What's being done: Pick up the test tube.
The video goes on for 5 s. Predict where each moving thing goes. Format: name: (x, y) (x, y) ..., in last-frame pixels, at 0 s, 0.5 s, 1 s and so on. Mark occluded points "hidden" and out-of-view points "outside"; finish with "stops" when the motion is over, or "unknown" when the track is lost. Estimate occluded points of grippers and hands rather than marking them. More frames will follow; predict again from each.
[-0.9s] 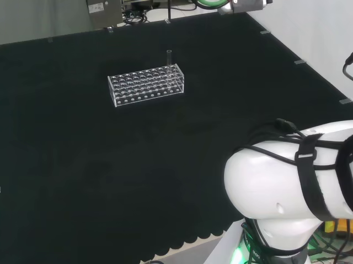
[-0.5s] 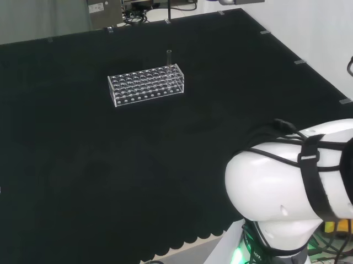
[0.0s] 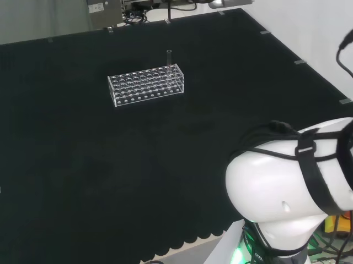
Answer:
robot's hand: outside outside outside outside (166, 9) (166, 30) (167, 42) (169, 48) (171, 56) stops

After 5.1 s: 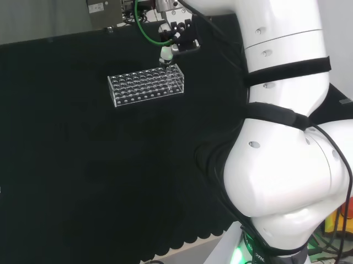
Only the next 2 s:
clear glass test tube: (169, 69) (168, 69) (167, 64) (168, 54) (169, 43)
robot's hand: (169, 58) (167, 59) (170, 49) (173, 42) (173, 29)

